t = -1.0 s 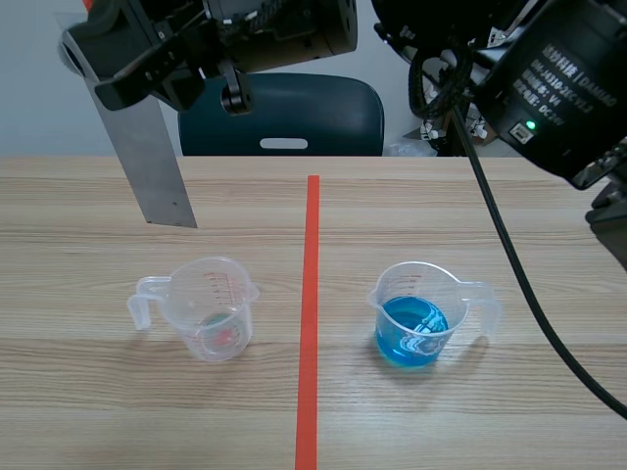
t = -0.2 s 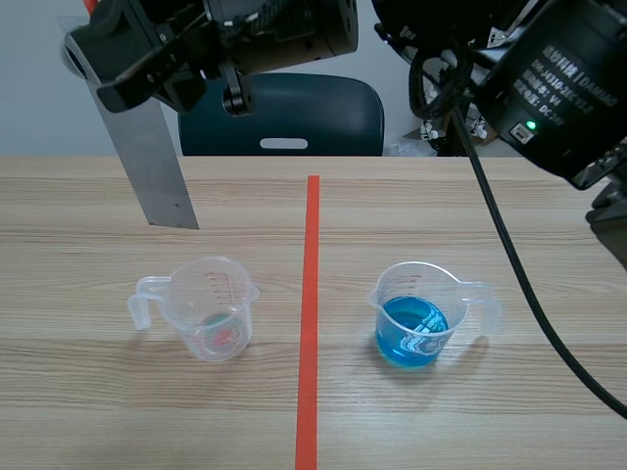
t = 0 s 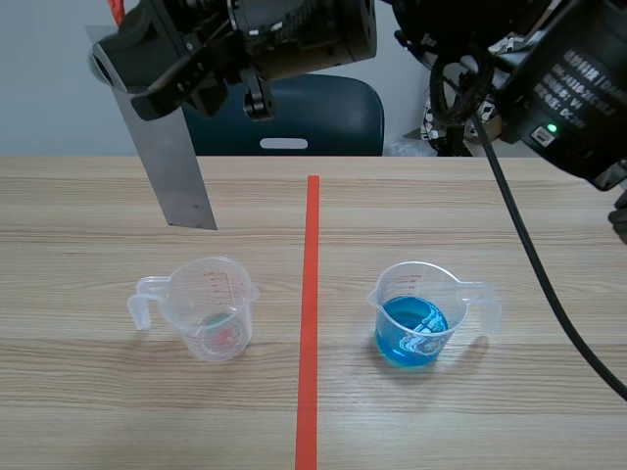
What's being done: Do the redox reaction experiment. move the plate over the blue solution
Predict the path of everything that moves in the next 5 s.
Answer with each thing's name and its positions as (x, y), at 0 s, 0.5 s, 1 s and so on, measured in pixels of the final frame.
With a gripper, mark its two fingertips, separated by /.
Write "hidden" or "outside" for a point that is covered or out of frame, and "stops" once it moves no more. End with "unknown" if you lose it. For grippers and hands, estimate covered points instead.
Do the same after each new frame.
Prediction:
grey metal plate: (157, 124) (266, 127) (368, 141) (437, 182) (486, 166) (504, 169) (499, 163) stops
robot's left gripper: outside outside (2, 468)/outside (131, 401)/(131, 401) (174, 299)/(174, 299) (279, 281)/(279, 281) (306, 245)/(306, 245) (309, 210)/(309, 210) (349, 218)/(349, 218) (359, 222)/(359, 222) (361, 223)/(361, 223)
robot's right gripper: (110, 61)/(111, 60) (239, 62)/(239, 62) (349, 103)/(349, 103) (436, 121)/(436, 120) (477, 112)/(477, 111) (496, 115)/(496, 114) (493, 105)/(494, 104) (493, 99)/(493, 98) (493, 99)/(493, 99) stops

